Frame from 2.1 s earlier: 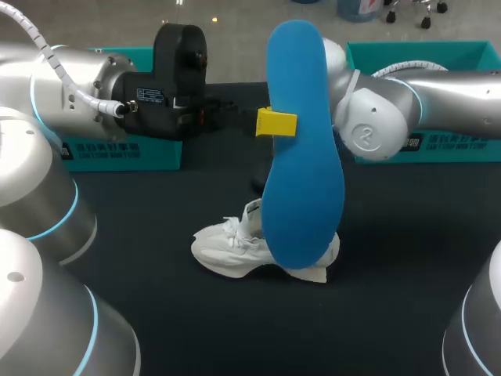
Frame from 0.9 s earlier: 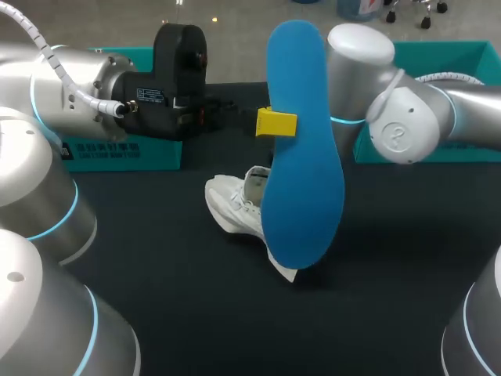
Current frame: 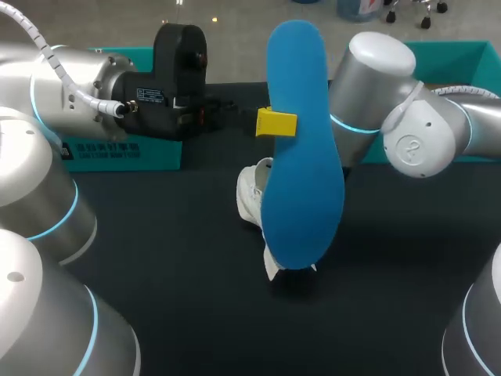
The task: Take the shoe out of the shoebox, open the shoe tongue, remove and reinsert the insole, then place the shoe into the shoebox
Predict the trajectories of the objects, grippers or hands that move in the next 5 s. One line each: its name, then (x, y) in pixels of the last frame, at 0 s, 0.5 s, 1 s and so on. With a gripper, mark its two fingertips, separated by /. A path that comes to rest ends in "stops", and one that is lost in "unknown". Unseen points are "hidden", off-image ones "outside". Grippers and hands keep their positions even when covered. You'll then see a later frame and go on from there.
white sneaker: (276, 217) (279, 220) (281, 226) (279, 231) stops
robot's right gripper: (295, 228)/(296, 228) (292, 232)/(293, 232) (296, 237)/(297, 237) (289, 242)/(297, 241) (271, 230)/(305, 230) (284, 222)/(318, 223) (282, 218)/(315, 220) (309, 181)/(331, 192) (331, 173)/(345, 186) (344, 119)/(351, 151) (347, 108)/(353, 142)

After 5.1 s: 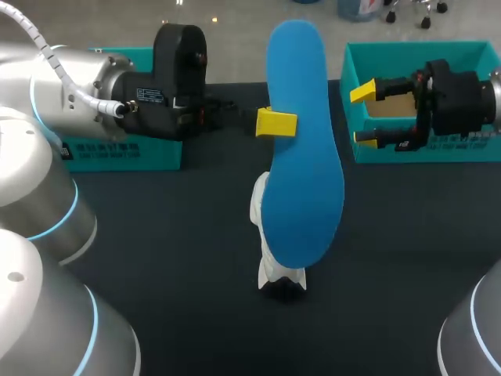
black and blue insole: (302, 150) (302, 150) (301, 150) (283, 129) (274, 117) (267, 110) (266, 121) (265, 132) (271, 130) (284, 128) (297, 125)
robot's left gripper: (293, 124)/(292, 124) (293, 124)/(292, 124) (293, 125)/(292, 125) (269, 117)/(268, 118) (269, 114)/(268, 116) (261, 107)/(261, 109) (258, 125)/(258, 128) (258, 137)/(257, 139) (258, 149)/(257, 150) (278, 138)/(278, 139) (297, 129)/(296, 131)
robot's right gripper: (350, 102)/(353, 137) (348, 106)/(348, 143) (338, 99)/(341, 137) (338, 99)/(341, 137) (338, 99)/(341, 137) (338, 99)/(341, 137) (338, 99)/(341, 137) (338, 99)/(341, 137) (338, 100)/(341, 137) (335, 91)/(338, 129) (317, 89)/(320, 117)

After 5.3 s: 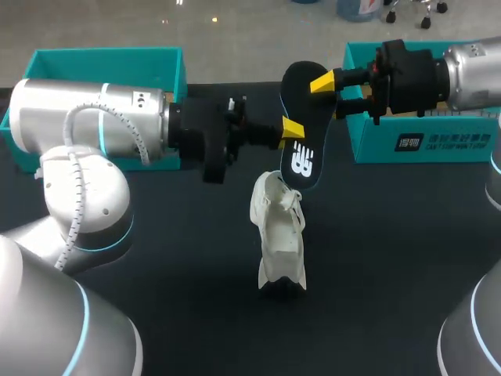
black and blue insole: (305, 123) (303, 123) (302, 124) (301, 136) (299, 144) (298, 149) (298, 150) stops
robot's left gripper: (301, 133)/(301, 134) (300, 133)/(299, 134) (301, 140)/(299, 145) (288, 114)/(270, 147) (275, 97)/(244, 133) (279, 91)/(237, 118) (283, 93)/(235, 115) (300, 97)/(246, 110) (311, 91)/(255, 95) (314, 93)/(259, 94) (322, 89)/(266, 93)
robot's right gripper: (311, 90)/(313, 107) (311, 98)/(312, 110) (311, 104)/(311, 106) (310, 115)/(311, 117) (305, 126)/(305, 128) (304, 130)/(305, 132) stops

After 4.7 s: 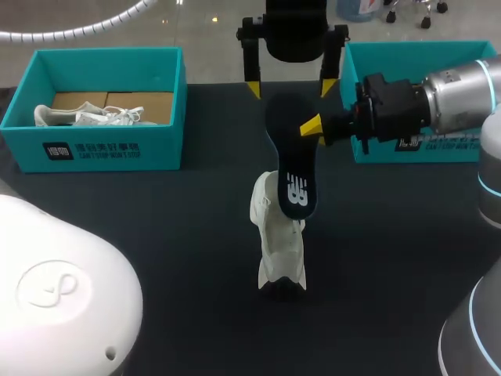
black and blue insole: (294, 153) (296, 152) (297, 154) (297, 156) (297, 150) (296, 139) (292, 137) (286, 138) (279, 139) stops
robot's left gripper: (316, 92)/(260, 94) (319, 90)/(263, 95) (298, 101)/(244, 113) (271, 113)/(224, 127) (264, 105)/(227, 125) (256, 97)/(227, 129) (244, 98)/(232, 137) (245, 105)/(242, 142) (263, 106)/(264, 134) (272, 115)/(273, 129) (275, 120)/(276, 127)
robot's right gripper: (300, 133)/(301, 135) (303, 133)/(303, 135) (305, 135)/(305, 137) (305, 136)/(305, 137) (305, 132)/(305, 134) (303, 118)/(304, 120) (303, 118)/(304, 120) (299, 110)/(299, 112) (287, 118)/(287, 120) (284, 119)/(285, 121) (283, 120)/(283, 122)

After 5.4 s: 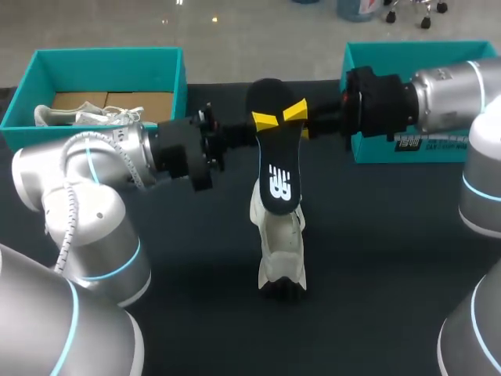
black and blue insole: (276, 143) (275, 147) (275, 149) (274, 148) (274, 148) (274, 148) (274, 148) (274, 148) (276, 165) (247, 177) (239, 178)
robot's left gripper: (275, 122)/(276, 125) (274, 127)/(275, 130) (273, 127)/(273, 130) (273, 127)/(273, 130) (273, 127)/(273, 130) (273, 127)/(273, 130) (273, 127)/(273, 130) (273, 127)/(273, 130) (276, 143)/(277, 146) (258, 166)/(258, 169) (249, 166)/(249, 169)
robot's right gripper: (284, 119)/(284, 124) (302, 105)/(307, 138) (322, 107)/(327, 145) (323, 107)/(328, 146) (360, 124)/(367, 159) (402, 139)/(415, 169) (429, 158)/(446, 186) (434, 165)/(450, 194) stops

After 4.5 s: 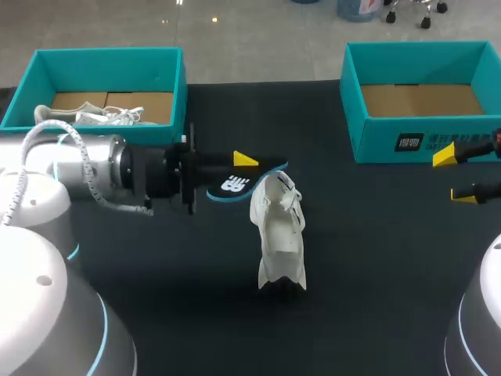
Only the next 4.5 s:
black and blue insole: (247, 177) (239, 178) (236, 205) (232, 233) (229, 261) (234, 257) (240, 249) (247, 239) (254, 239) (257, 239)
robot's left gripper: (258, 166)/(258, 169) (249, 166)/(249, 169) (250, 168)/(250, 171) (253, 215)/(253, 219) (243, 251)/(242, 255) (243, 250)/(243, 254) (249, 238)/(248, 242) (255, 231)/(254, 234) (261, 233)/(260, 236) (265, 233)/(264, 236)

